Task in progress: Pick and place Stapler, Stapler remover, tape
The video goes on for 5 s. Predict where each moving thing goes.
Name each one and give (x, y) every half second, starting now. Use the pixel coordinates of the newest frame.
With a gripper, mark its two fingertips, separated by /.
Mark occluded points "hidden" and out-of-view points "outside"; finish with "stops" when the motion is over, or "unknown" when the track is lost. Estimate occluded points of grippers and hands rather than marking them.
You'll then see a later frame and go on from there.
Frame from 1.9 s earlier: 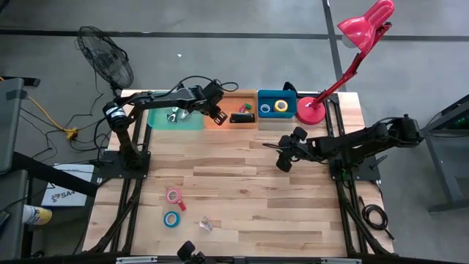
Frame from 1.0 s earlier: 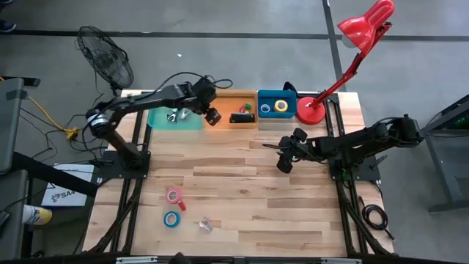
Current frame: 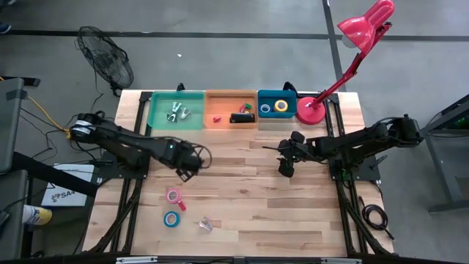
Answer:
pink tape roll: (174, 195) (174, 195) hidden hidden hidden hidden hidden (209, 157) (233, 142) (237, 142) (242, 142)
robot's left gripper: (175, 156)/(182, 164) (167, 175)/(174, 183) (165, 185)/(173, 192) (164, 186)/(172, 193) (167, 190)/(171, 193) (174, 185)/(175, 186) (189, 167)/(191, 168) (206, 151)/(208, 152) (232, 137)/(233, 138) (242, 132)/(243, 134) (244, 133)/(245, 135)
robot's right gripper: (277, 159)/(281, 150) (277, 160)/(281, 150) (277, 161)/(280, 152) (277, 165)/(280, 155) (277, 164)/(280, 154) (276, 162)/(280, 152) (271, 161)/(275, 152) (264, 163)/(266, 152) (260, 162)/(261, 151) (253, 152)/(254, 140) (247, 159)/(246, 147)

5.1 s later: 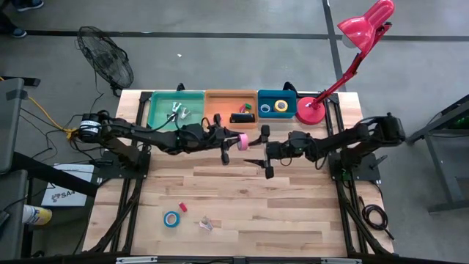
pink tape roll: (243, 142) (243, 144) (244, 144) (263, 120) hidden hidden hidden hidden hidden (266, 111) (267, 111)
robot's left gripper: (244, 134)/(245, 136) (244, 135)/(245, 137) (242, 131)/(244, 138) (234, 121)/(240, 132) (231, 124)/(237, 134) (223, 130)/(229, 139) (220, 128)/(227, 137) (221, 130)/(227, 139) (222, 131)/(228, 140) (222, 131)/(228, 140) (218, 133)/(224, 142)
robot's right gripper: (244, 160)/(243, 148) (240, 160)/(239, 151) (240, 153)/(240, 152) (257, 128)/(257, 126) (267, 108)/(267, 107) (265, 106)/(265, 105) (266, 109)/(266, 108) (267, 113)/(267, 112) (266, 118)/(266, 114) (268, 113)/(269, 107) (271, 113)/(273, 107)

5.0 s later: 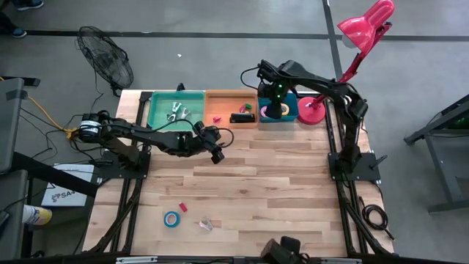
blue tape roll: (171, 219) (171, 219) (171, 219) (171, 219) (171, 219) (171, 219) hidden hidden (182, 205) (207, 177) (236, 160)
small red stapler: (182, 207) (182, 207) (182, 207) (182, 207) (182, 207) (182, 207) (182, 207) (182, 207) (183, 206) hidden (199, 188)
robot's left gripper: (218, 133)/(224, 142) (210, 136)/(216, 145) (210, 141)/(216, 150) (186, 163)/(193, 170) (169, 190)/(177, 196) (164, 204)/(171, 212) (161, 211)/(168, 219) (164, 213)/(167, 217) (176, 203)/(177, 205) (204, 169)/(205, 170) (237, 152)/(238, 154)
robot's right gripper: (271, 113)/(273, 107) (264, 116)/(265, 109) (267, 144)/(267, 136) (276, 164)/(276, 156) (278, 173)/(277, 165) (278, 173)/(277, 165) (278, 173)/(277, 164) (278, 172)/(277, 164) (277, 172)/(276, 164) (274, 175)/(272, 166) (264, 179)/(262, 170)

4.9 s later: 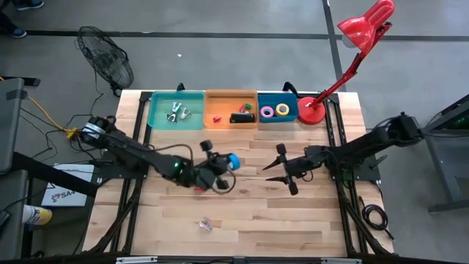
blue tape roll: (233, 161) (245, 158) (248, 161) (248, 163) (249, 156) (270, 124) hidden hidden hidden hidden (283, 107)
robot's left gripper: (231, 154)/(232, 155) (247, 149)/(247, 151) (249, 151)/(250, 153) (247, 150)/(249, 156) (243, 147)/(245, 157) (232, 143)/(235, 152) (221, 144)/(225, 152) stops
robot's right gripper: (266, 180)/(263, 171) (258, 173)/(257, 163) (249, 177)/(247, 168) (247, 172)/(247, 171) (247, 163)/(247, 162) (265, 132)/(266, 130) (274, 113)/(274, 111) (284, 106)/(285, 105) (286, 106)/(286, 105) (283, 113)/(284, 112) (280, 113)/(281, 112)

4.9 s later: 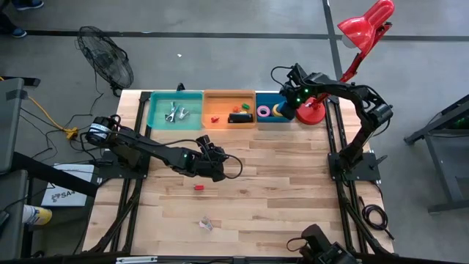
robot's left gripper: (221, 147)/(225, 155) (221, 147)/(225, 155) (221, 147)/(225, 155) (221, 147)/(225, 155) (219, 147)/(223, 156) (209, 152)/(213, 160) (202, 160)/(205, 168) (196, 174)/(198, 183) (198, 180)/(199, 188) (199, 181)/(199, 190) (196, 182)/(196, 191)
robot's right gripper: (281, 113)/(281, 112) (279, 110)/(280, 109) (282, 107)/(285, 103) (284, 100)/(288, 94) (273, 118)/(275, 111) (265, 145)/(265, 137) (272, 170)/(270, 162) (278, 179)/(277, 171) stops

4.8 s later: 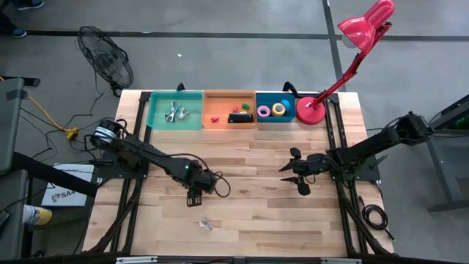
robot's left gripper: (197, 182)/(198, 191) (196, 183)/(197, 191) (201, 182)/(202, 185) (227, 136)/(229, 139) (231, 111)/(233, 114) (224, 101)/(226, 103) (222, 109)/(224, 110) (219, 109)/(225, 111) (225, 124)/(228, 130) (216, 167)/(215, 175) (217, 194)/(213, 203)

